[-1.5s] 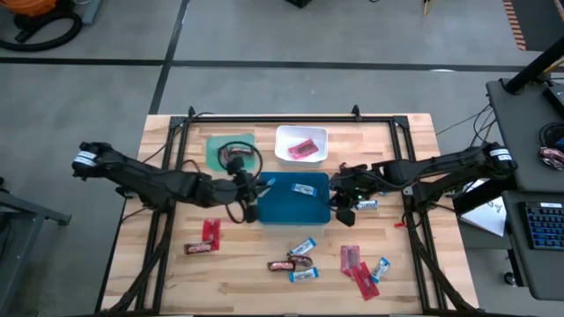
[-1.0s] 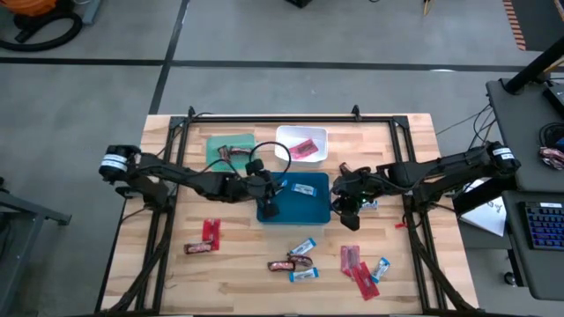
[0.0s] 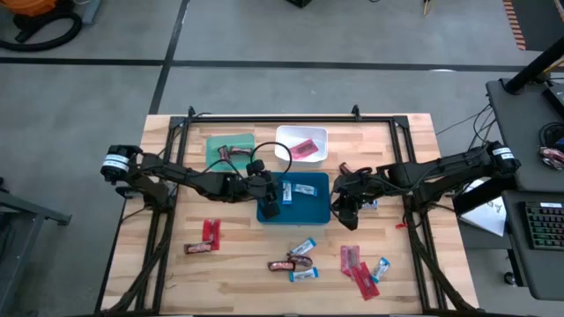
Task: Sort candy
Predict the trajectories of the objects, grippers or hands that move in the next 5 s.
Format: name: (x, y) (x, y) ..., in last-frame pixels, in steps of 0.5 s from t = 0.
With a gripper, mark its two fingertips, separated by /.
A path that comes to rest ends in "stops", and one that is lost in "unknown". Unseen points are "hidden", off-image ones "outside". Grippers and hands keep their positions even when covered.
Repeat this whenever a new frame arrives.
brown chocolate bar: (347, 171) (347, 171) (347, 171) (347, 171) (347, 171) (347, 171) (344, 166) (341, 160) (338, 157) (343, 163) (348, 168)
robot's left gripper: (282, 183)/(284, 188) (277, 178)/(278, 184) (264, 171)/(265, 176) (264, 170)/(265, 176) (264, 170)/(265, 176) (264, 170)/(265, 176) (264, 171)/(265, 177) (265, 177)/(266, 184) (267, 179)/(267, 189) stops
robot's right gripper: (330, 209)/(330, 209) (348, 188)/(348, 188) (352, 173)/(354, 171) (347, 171)/(356, 163) (345, 175)/(353, 167) (346, 178)/(354, 171) (349, 175)/(351, 174) (344, 169)/(345, 168) (340, 161)/(341, 160) (350, 169)/(351, 168) (349, 178)/(352, 175)

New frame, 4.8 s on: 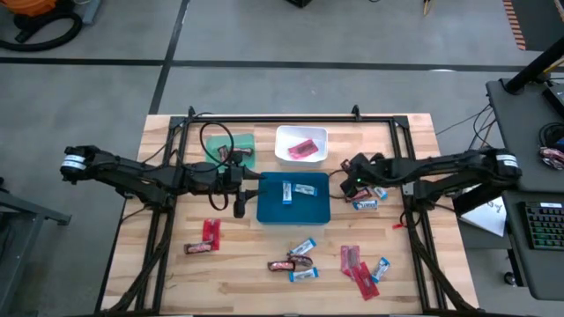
brown chocolate bar: (348, 168) hidden hidden hidden (341, 167) (326, 187) (314, 204) (313, 205) hidden hidden hidden
robot's left gripper: (267, 179)/(268, 189) (267, 179)/(268, 189) (267, 179)/(268, 189) (267, 179)/(268, 189) (267, 178)/(268, 189) (281, 187)/(280, 198) (300, 198)/(298, 210) (308, 197)/(307, 208) (307, 201)/(307, 201) (271, 166)/(271, 166) (229, 141)/(229, 141)
robot's right gripper: (351, 174)/(352, 173) (345, 180)/(351, 174) (341, 176)/(348, 170) (343, 175)/(345, 173) (340, 168)/(341, 167) (321, 190)/(321, 189) (308, 204)/(308, 203) (308, 205)/(307, 204) (308, 206)/(307, 200) (311, 195)/(312, 185) (310, 193)/(311, 184)

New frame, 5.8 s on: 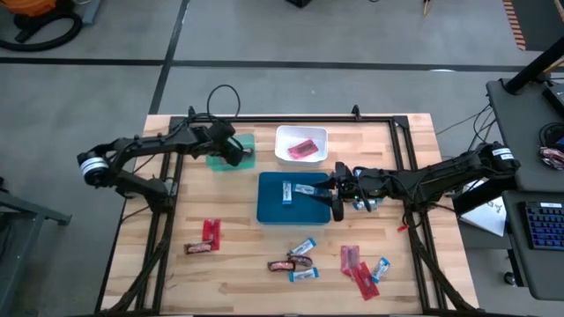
robot's left gripper: (226, 147)/(229, 149) (224, 142)/(228, 146) (247, 157)/(250, 163) (249, 166)/(251, 172) (249, 166)/(251, 173) (249, 166)/(251, 173) (249, 166)/(251, 173) (249, 167)/(251, 173) (250, 172)/(252, 179) (240, 187)/(243, 193) (221, 206)/(225, 210)
robot's right gripper: (310, 194)/(312, 186) (311, 193)/(312, 185) (329, 196)/(334, 190) (362, 208)/(366, 199) (370, 209)/(372, 200) (367, 210)/(369, 202) (367, 210)/(367, 209) (359, 213)/(359, 211) (327, 204)/(327, 202) (306, 200)/(306, 198) (308, 196)/(309, 192)

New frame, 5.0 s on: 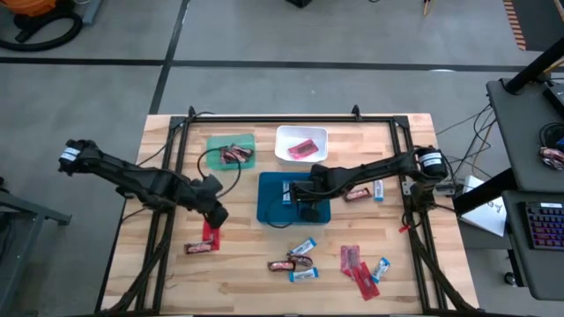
red candy packet: (211, 234) (211, 234) (211, 234) (211, 234) (212, 234) (235, 229) (257, 226) (265, 235) (270, 232) (274, 229) (277, 205)
robot's left gripper: (221, 206)/(225, 210) (213, 228)/(218, 232) (206, 228)/(214, 232) (211, 227)/(219, 232) (217, 230)/(218, 231) (240, 224)/(241, 225) (258, 224)/(257, 226) (268, 234)/(268, 236) (276, 229)/(275, 231) (277, 227)/(276, 229) (272, 218)/(270, 228)
robot's right gripper: (308, 196)/(309, 192) (307, 197)/(308, 189) (305, 197)/(306, 189) (304, 196)/(305, 188) (304, 196)/(305, 188) (303, 192)/(304, 184) (283, 207)/(283, 199) (283, 227)/(279, 218) (283, 230)/(279, 221) (281, 225)/(281, 225) (280, 221)/(280, 221)

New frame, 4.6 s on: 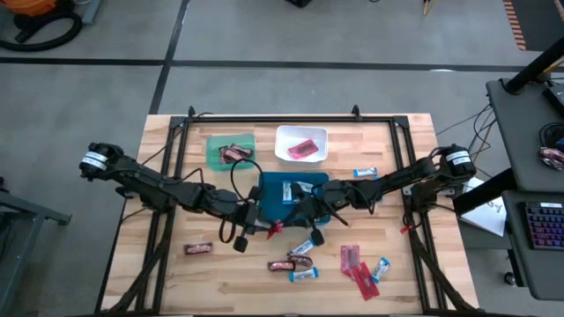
red candy packet: (275, 228) (277, 200) (288, 175) (303, 153) (310, 144) (311, 146) stops
robot's left gripper: (277, 227)/(276, 230) (269, 214)/(266, 225) (243, 188)/(245, 198) (234, 193)/(236, 202) (230, 201)/(232, 211) (213, 229)/(213, 239) (198, 246)/(199, 256) (199, 241)/(200, 250) (201, 244)/(201, 249) (221, 222)/(222, 227) (232, 163)/(233, 168)
robot's right gripper: (281, 225)/(281, 225) (280, 214)/(280, 214) (303, 140)/(303, 140) (311, 133)/(312, 132) (305, 135)/(312, 130) (299, 146)/(305, 139) (299, 153)/(304, 145) (298, 154)/(304, 147) (299, 157)/(304, 149) (304, 163)/(307, 154) (305, 172)/(308, 164)

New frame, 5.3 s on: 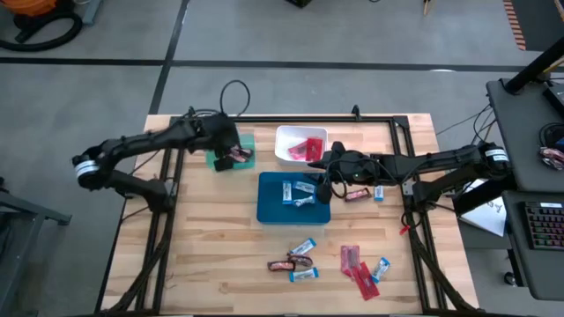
blue and white candy bar: hidden hidden hidden hidden (365, 172) (365, 172) (365, 172) (365, 172) (365, 172) hidden (315, 182)
robot's left gripper: (228, 143)/(229, 148) (223, 146)/(224, 150) (223, 142)/(224, 150) (232, 143)/(236, 152) (255, 164)/(256, 175) (257, 172)/(258, 184) (258, 171)/(258, 184) (258, 172)/(258, 184) (258, 172)/(259, 184) (262, 175)/(263, 187) (263, 175)/(264, 187)
robot's right gripper: (305, 173)/(308, 165) (306, 174)/(309, 166) (308, 175)/(311, 168) (309, 175)/(313, 169) (338, 171)/(343, 166) (362, 169)/(367, 164) (365, 174)/(366, 167) (365, 177)/(366, 171) (365, 171)/(365, 171) (348, 168)/(348, 167) (310, 189)/(310, 188)

